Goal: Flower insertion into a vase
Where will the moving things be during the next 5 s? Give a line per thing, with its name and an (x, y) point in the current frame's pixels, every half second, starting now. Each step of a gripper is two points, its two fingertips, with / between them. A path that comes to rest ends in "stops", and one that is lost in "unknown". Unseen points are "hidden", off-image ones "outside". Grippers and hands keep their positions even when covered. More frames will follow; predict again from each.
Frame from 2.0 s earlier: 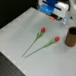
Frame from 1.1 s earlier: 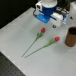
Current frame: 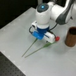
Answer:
red tulip with green stem: (43, 47) (43, 47) (43, 47) (43, 47) (43, 47) (43, 47) (43, 47) (42, 47) (42, 47) (44, 44) (48, 37)
gripper: (40, 37)/(47, 42) (38, 40)/(46, 45) (36, 44)/(44, 49) (36, 44)/(44, 49) (36, 45)/(44, 50) (37, 45)/(44, 50) (37, 46)/(44, 50) (39, 48)/(41, 49) (41, 49)/(41, 49) (43, 45)/(43, 45) (46, 38)/(47, 38)

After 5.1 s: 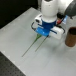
red tulip with green stem: (48, 36) (57, 29) (69, 24) (74, 30) hidden hidden hidden hidden hidden (75, 30) (75, 30)
gripper: (48, 36)/(48, 36) (56, 30)/(56, 30) (69, 24)/(70, 24) outside outside outside outside outside outside outside outside

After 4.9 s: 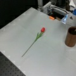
red tulip with green stem: (75, 30) (75, 31) (74, 32) (74, 32) (75, 32) (75, 32) stops
gripper: outside outside outside outside outside (74, 24)/outside (69, 22)/outside (60, 23)/(72, 29) (47, 22)/(58, 27) (39, 20)/(47, 24) (34, 27)/(42, 32)

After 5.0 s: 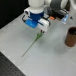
red tulip with green stem: (34, 42) (34, 42) (34, 42) (34, 42) (34, 42) (34, 42) (34, 42) (34, 42) (35, 40) (36, 38) (39, 34)
gripper: (34, 27)/(42, 32) (31, 31)/(39, 36) (31, 34)/(39, 38) (31, 37)/(38, 41) (30, 38)/(38, 43) (30, 40)/(37, 44) (30, 41)/(37, 45) (32, 42)/(35, 44) (34, 42)/(34, 43) (37, 38)/(37, 39) (39, 35)/(39, 35)

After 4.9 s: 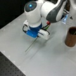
red tulip with green stem: (38, 36) (43, 28) (52, 24) (61, 20) (68, 18) (71, 24) hidden hidden (75, 27) (74, 30) (74, 30)
gripper: (38, 36)/(39, 37) (43, 29)/(44, 29) (47, 24)/(48, 25) (59, 17)/(60, 17) (71, 15)/(72, 15) outside outside outside outside outside outside

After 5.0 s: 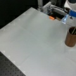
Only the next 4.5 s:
red tulip with green stem: (74, 30) (74, 28) (74, 28) (74, 29) (74, 30) (74, 31) stops
gripper: outside outside outside outside outside outside (71, 23)/outside (64, 25)/(75, 30) (54, 25)/(64, 31) (40, 19)/(49, 24)

